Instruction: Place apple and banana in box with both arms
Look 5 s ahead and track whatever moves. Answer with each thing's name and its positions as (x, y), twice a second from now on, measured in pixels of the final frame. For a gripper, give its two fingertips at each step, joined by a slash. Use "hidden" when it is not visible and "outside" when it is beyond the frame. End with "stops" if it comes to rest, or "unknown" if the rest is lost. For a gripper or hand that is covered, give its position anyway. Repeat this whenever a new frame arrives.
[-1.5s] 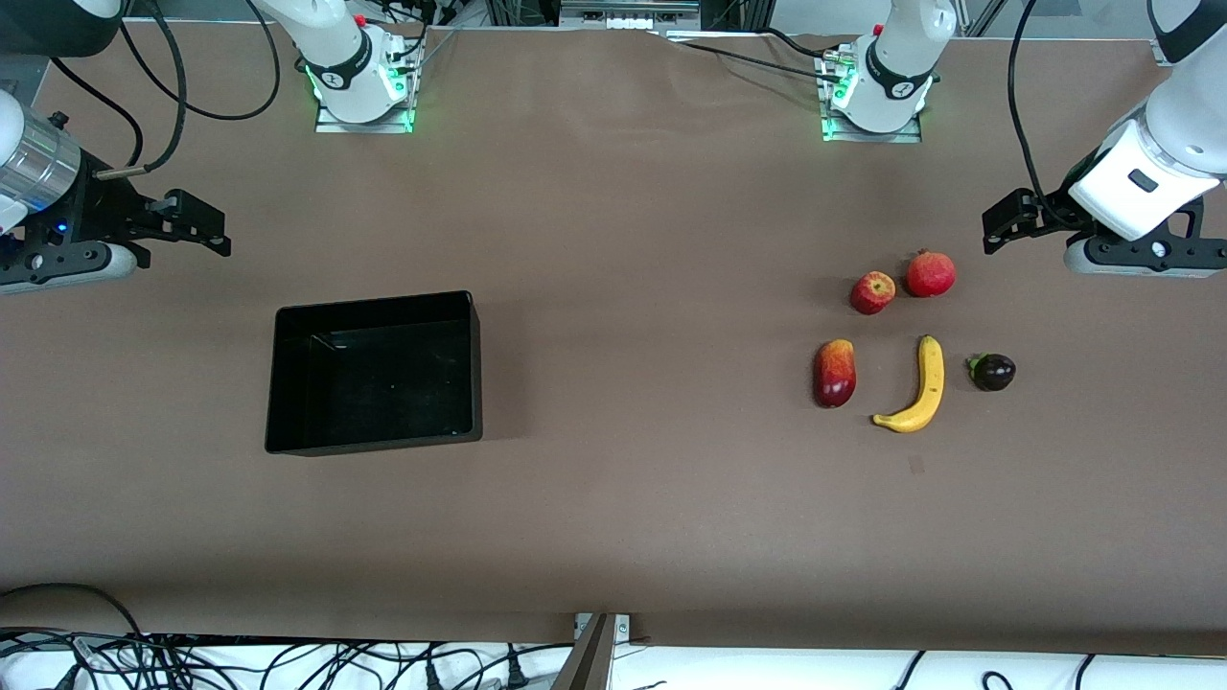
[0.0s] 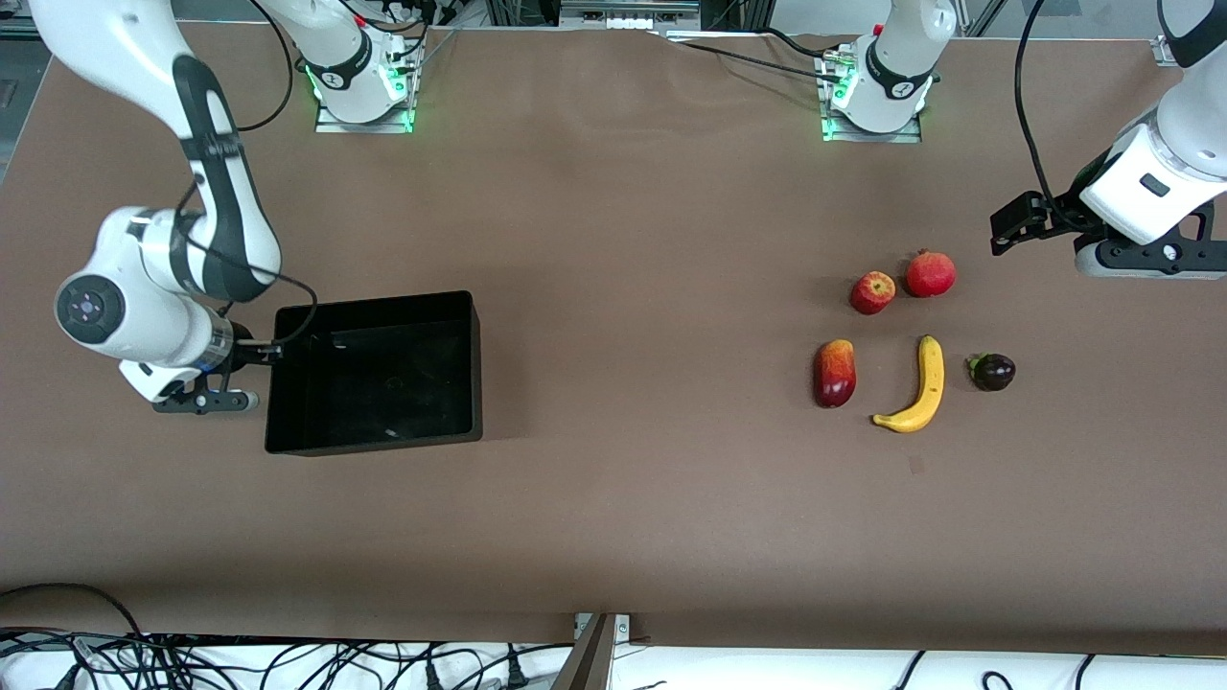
black box: (374, 372) (374, 372) (382, 385) (484, 376) (637, 358) (697, 372) (707, 376) stops
robot's left gripper: (995, 249)/(1071, 250) (996, 247)/(1072, 248) (996, 247)/(1072, 247) (996, 246)/(1072, 247) (983, 246)/(1056, 246) (918, 293)/(978, 294) (860, 292)/(912, 297) (855, 283)/(893, 287) (874, 293)/(913, 297) (784, 324)/(825, 321) (739, 352)/(775, 349)
robot's right gripper: (240, 362)/(295, 362) (265, 371)/(297, 371) (284, 386)/(287, 386) (377, 377)/(380, 376) (535, 342)/(538, 342) (601, 355)/(603, 356) (611, 358)/(619, 358) (550, 363)/(601, 363) (383, 349)/(452, 343) (242, 311)/(313, 304) (193, 264)/(264, 256)

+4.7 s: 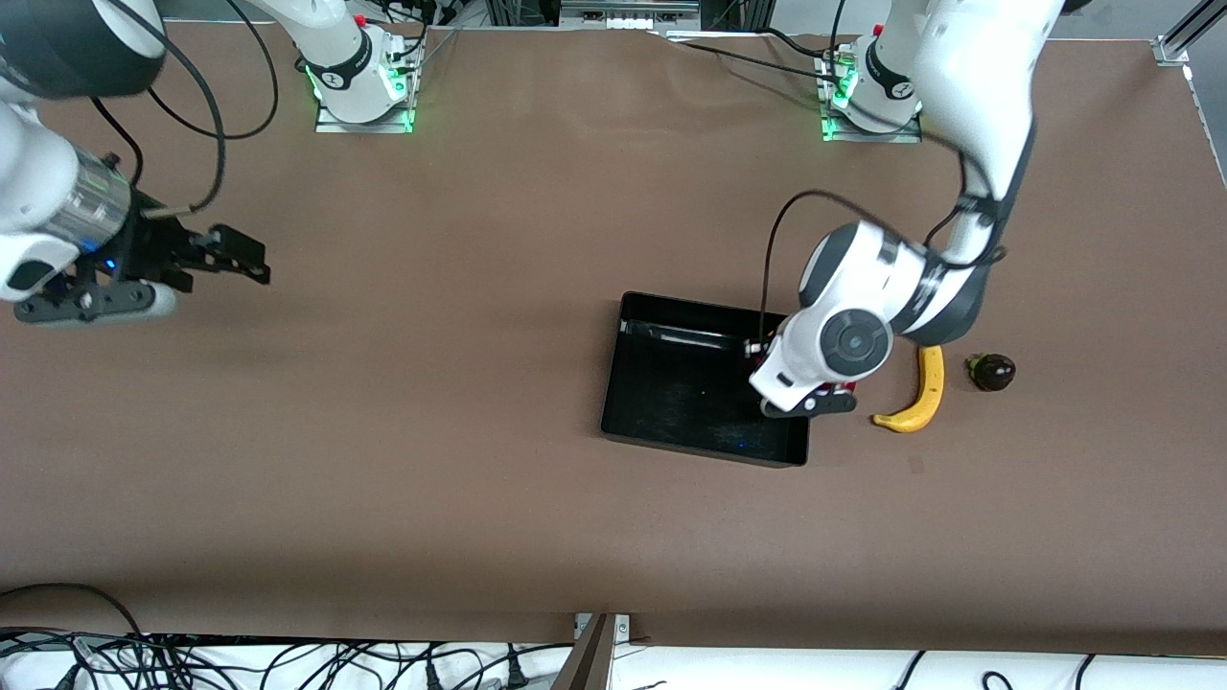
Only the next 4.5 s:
yellow banana: (920, 389) (920, 389) (920, 389) (919, 389) (918, 389) (932, 388) (794, 366) (690, 358) (682, 367) (683, 368)
robot's left gripper: (755, 349)/(794, 345) (734, 353)/(780, 350) (811, 366)/(869, 362) (924, 386)/(980, 404) (913, 384)/(936, 393) (936, 386)/(956, 393) (807, 355)/(827, 358) (688, 357)/(706, 358) (679, 369)/(714, 370) (774, 372)/(836, 365)

